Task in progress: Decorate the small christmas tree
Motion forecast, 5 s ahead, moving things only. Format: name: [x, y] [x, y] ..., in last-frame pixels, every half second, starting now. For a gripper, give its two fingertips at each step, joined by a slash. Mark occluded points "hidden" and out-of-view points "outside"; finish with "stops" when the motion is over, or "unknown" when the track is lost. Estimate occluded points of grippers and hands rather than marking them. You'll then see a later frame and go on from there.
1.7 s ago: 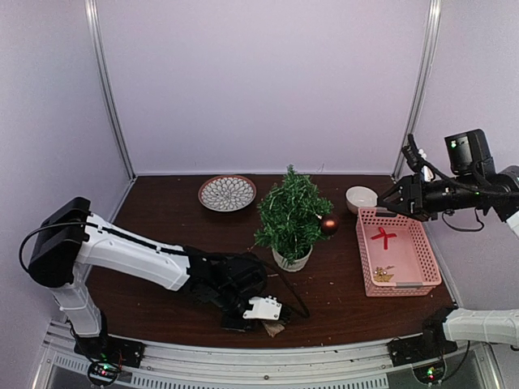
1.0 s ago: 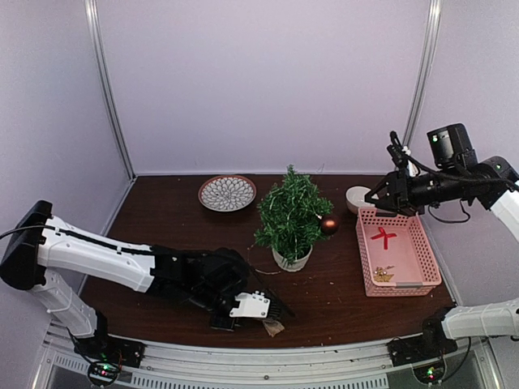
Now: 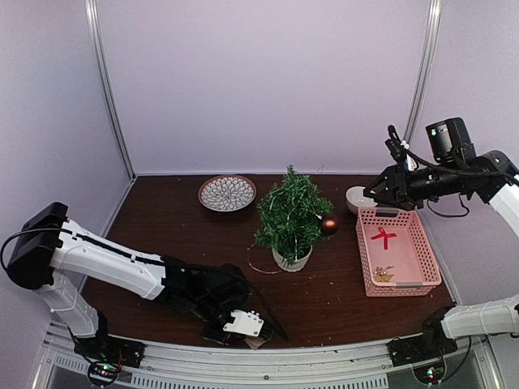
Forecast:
burlap bow: [250, 336] [261, 253] [274, 211] [284, 213] [284, 217] [281, 215] stops
red ribbon bow: [384, 237] [384, 237] [384, 237] [384, 237] [384, 237] [384, 237] [384, 237] [383, 236] [383, 236] [383, 235] [374, 189]
robot's left gripper: [243, 336]/[243, 336] [236, 294]/[236, 294] [267, 204]/[267, 204] [284, 211]/[284, 211] [282, 214]/[281, 225] [263, 183]/[264, 206] [254, 188]/[258, 209] [252, 187]/[256, 208] [249, 189]/[253, 210] [246, 195]/[249, 216] [236, 190]/[241, 210]
robot's right gripper: [365, 193]/[375, 199] [359, 182]/[369, 188] [356, 170]/[366, 177] [357, 168]/[366, 176] [359, 167]/[368, 176] [377, 183]/[389, 189] [385, 225]/[395, 226] [387, 232]/[395, 230] [381, 232]/[387, 231] [381, 235]/[381, 234] [381, 179]/[381, 179]

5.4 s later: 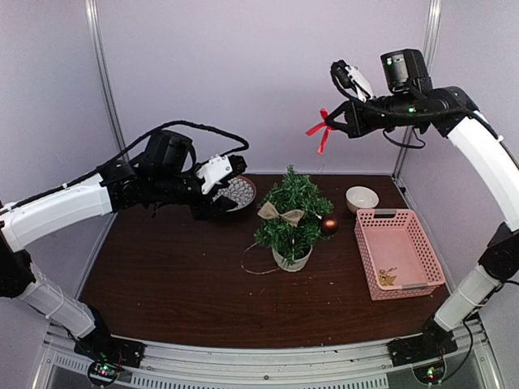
red ribbon bow: [321, 130] [328, 160] [315, 180] [310, 190] [313, 194] stops
gold berry sprig: [387, 273] [387, 273] [387, 273] [387, 273] [387, 273] [387, 273] [387, 273] [387, 273] [387, 273] [387, 273] [396, 245]
robot's left gripper: [228, 186]/[236, 205] [217, 211]/[226, 225] [219, 209]/[229, 223] [221, 210]/[231, 224] [223, 210]/[233, 224] [217, 219]/[232, 230] [214, 240]/[227, 246] [214, 242]/[228, 247] [213, 238]/[227, 245] [212, 235]/[227, 242] [208, 233]/[223, 240]
robot's right gripper: [328, 122]/[328, 122] [328, 155]/[328, 155] [319, 172]/[319, 171] [309, 188]/[310, 188] [307, 196]/[314, 191] [336, 171]/[348, 169] [354, 218]/[364, 219] [395, 241]/[407, 245] [395, 260]/[405, 267] [393, 265]/[399, 271] [400, 243]/[400, 243]

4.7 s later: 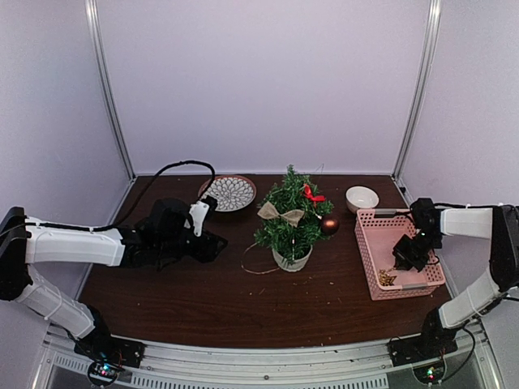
gold berry sprig: [387, 273] [402, 227] [375, 158] [307, 139] [265, 154] [247, 165] [241, 166] [242, 165] [238, 158] [245, 151] [266, 170]
robot's left gripper: [211, 235]/[226, 242] [210, 233]/[225, 240] [213, 234]/[227, 242] [214, 198]/[227, 208] [210, 143]/[217, 151] [229, 153]/[232, 159] [242, 153]/[242, 159] [244, 153]/[244, 153] [239, 145]/[239, 145] [245, 140]/[245, 140] [265, 158]/[265, 158]
robot's right gripper: [395, 266]/[397, 267] [404, 221]/[404, 221] [386, 130]/[386, 130] [293, 108]/[294, 107] [259, 133]/[259, 133] [236, 142]/[237, 142] [231, 144]/[231, 144] [231, 139]/[231, 139] [240, 133]/[260, 125] [297, 130]/[317, 129] [320, 180]/[339, 179]

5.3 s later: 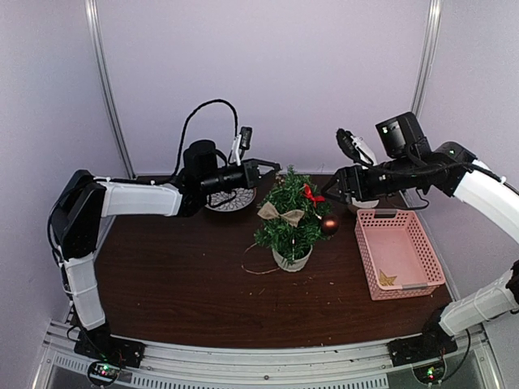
gold star topper: [387, 280] [387, 280] [387, 280] [387, 280] [387, 280] [387, 280] [387, 280] [389, 279] [384, 264] [383, 259] [384, 260]
robot's left gripper: [278, 167]/[278, 167] [280, 182]/[280, 182] [279, 183]/[283, 184] [276, 179]/[282, 180] [265, 173]/[273, 175] [220, 159]/[233, 162] [221, 170]/[234, 173] stops
robot's right gripper: [323, 193]/[342, 191] [323, 193]/[342, 192] [323, 193]/[342, 192] [324, 193]/[343, 191] [326, 194]/[345, 192] [387, 219]/[406, 221] [384, 272]/[399, 270] [381, 289]/[391, 288] [376, 250]/[385, 250] [387, 261]/[396, 261] [383, 269]/[390, 269]

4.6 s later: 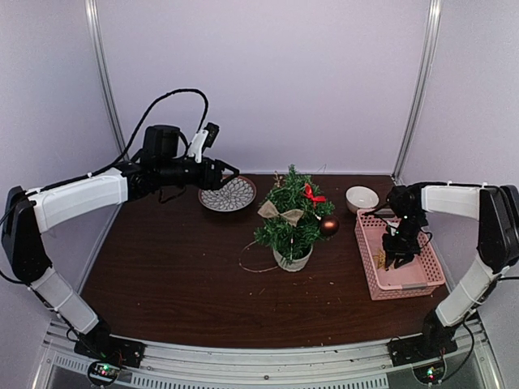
gold star topper: [383, 259] [384, 260] [392, 216] [359, 151] [306, 132] [303, 133] [298, 130] [291, 125] [273, 133] [279, 132] [284, 147]
robot's left gripper: [224, 169]/[238, 173] [224, 168]/[238, 173] [220, 151]/[235, 155] [226, 107]/[238, 107] [276, 123]/[287, 121] [287, 124]/[298, 122] [297, 131]/[301, 131] [292, 127]/[292, 127] [270, 133]/[270, 133] [277, 131]/[277, 131] [282, 148]/[282, 148]
robot's right gripper: [386, 266]/[395, 267] [384, 269]/[388, 269] [393, 236]/[396, 236] [366, 161]/[369, 160] [311, 152]/[314, 150] [309, 152]/[311, 150] [304, 146]/[307, 145] [303, 158]/[325, 144] [334, 169]/[356, 163] [334, 174]/[356, 169] [334, 174]/[354, 170]

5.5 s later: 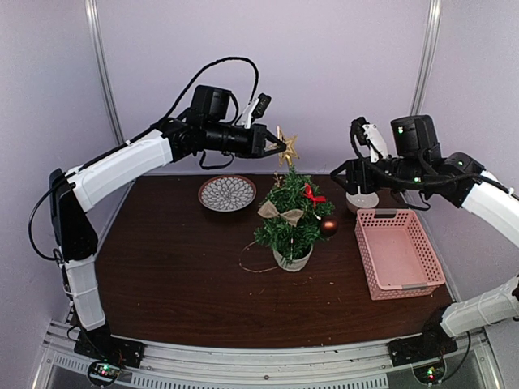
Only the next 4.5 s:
burlap bow: [281, 214] [281, 214] [281, 214] [281, 214] [281, 214] [281, 214] [283, 217] [287, 225] [286, 226] [281, 218]
red ribbon bow: [313, 195] [313, 195] [313, 195] [313, 195] [313, 195] [313, 195] [316, 199] [321, 209] [321, 212] [313, 200]
gold berry sprig: [278, 180] [278, 180] [278, 180] [278, 180] [278, 180] [278, 180] [280, 181] [285, 188] [286, 190] [279, 183]
gold star topper: [286, 147] [286, 143] [287, 145] [288, 149] [287, 141] [287, 146] [289, 155] [290, 166] [288, 168] [282, 163]
robot's left gripper: [285, 149]/[285, 149] [286, 138]/[286, 138] [286, 149]/[286, 149] [286, 152]/[286, 152] [286, 142]/[286, 142] [286, 149]/[286, 149] [288, 154]/[288, 154] [290, 167]/[290, 167] [285, 171]/[287, 171] [279, 158]/[289, 161]

